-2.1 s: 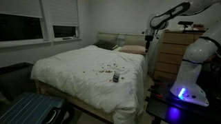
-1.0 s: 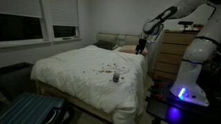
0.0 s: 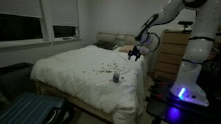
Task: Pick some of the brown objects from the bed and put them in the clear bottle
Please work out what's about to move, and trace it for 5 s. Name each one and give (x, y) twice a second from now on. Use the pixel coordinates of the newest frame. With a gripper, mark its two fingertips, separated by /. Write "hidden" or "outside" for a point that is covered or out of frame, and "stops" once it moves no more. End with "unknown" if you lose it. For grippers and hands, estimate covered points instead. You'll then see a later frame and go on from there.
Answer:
gripper: (135, 61)/(129, 60) (131, 64)/(125, 62) (128, 68)/(122, 66) (128, 72)/(121, 70) (128, 72)/(121, 71) (127, 74)/(120, 72) (124, 76)/(118, 73) (125, 78)/(118, 76) (125, 78)/(118, 76) (125, 79)/(119, 77) (124, 80)/(120, 79)

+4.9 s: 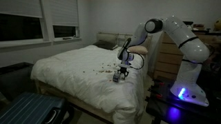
small brown piece: (123, 78) (123, 78) (123, 78) (121, 76) (119, 71) (118, 70) (118, 70) (117, 70) (117, 70) (118, 71) hidden
gripper: (124, 80)/(120, 78) (123, 79)/(122, 79) (124, 79)/(123, 79) (122, 77)/(122, 77) (119, 71)/(119, 71) (119, 69)/(119, 69) (117, 68)/(117, 68) (117, 70)/(116, 70) (118, 71)/(117, 71) (119, 71)/(118, 71) (120, 71)/(116, 72)

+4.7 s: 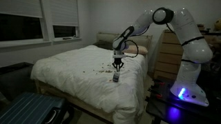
gripper: (119, 71)/(117, 72) (120, 71)/(114, 71) (119, 69)/(112, 70) (119, 66)/(112, 65) (118, 64)/(112, 64) (116, 65)/(110, 65) (113, 66)/(108, 66) (112, 69)/(106, 69) (112, 70)/(106, 71) (112, 71)/(107, 71) (110, 72)/(107, 72)

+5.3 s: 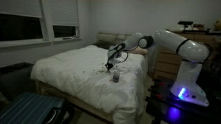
small brown piece: (108, 71) (108, 69) (109, 68) (110, 67) (112, 69) (115, 68) (117, 68) (119, 68) (119, 69) (119, 70) (119, 71)
gripper: (109, 71)/(108, 71) (109, 70)/(108, 70) (109, 68)/(109, 68) (110, 67)/(110, 67) (113, 69)/(112, 69) (115, 69)/(114, 69) (117, 68)/(117, 68) (119, 68)/(119, 68) (120, 69)/(119, 69) (120, 71)/(119, 71) (119, 71)/(119, 71)

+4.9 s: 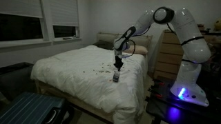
gripper: (119, 71)/(119, 71) (119, 72)/(118, 72) (117, 73)/(117, 73) (118, 72)/(115, 73) (116, 73)/(116, 73) (116, 73)/(116, 73) (115, 71)/(115, 71) (114, 66)/(114, 66) (109, 63)/(109, 63) (109, 65)/(108, 65) (110, 65)/(106, 66)

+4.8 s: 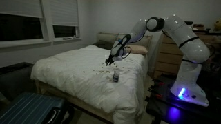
gripper: (110, 65)/(107, 65) (111, 66)/(106, 66) (110, 68)/(105, 69) (109, 70)/(104, 71) (109, 71)/(104, 71) (109, 71)/(105, 72) (110, 72)/(105, 72) (109, 73)/(107, 73) (107, 72)/(107, 72) (107, 71)/(107, 71) (107, 69)/(107, 69)

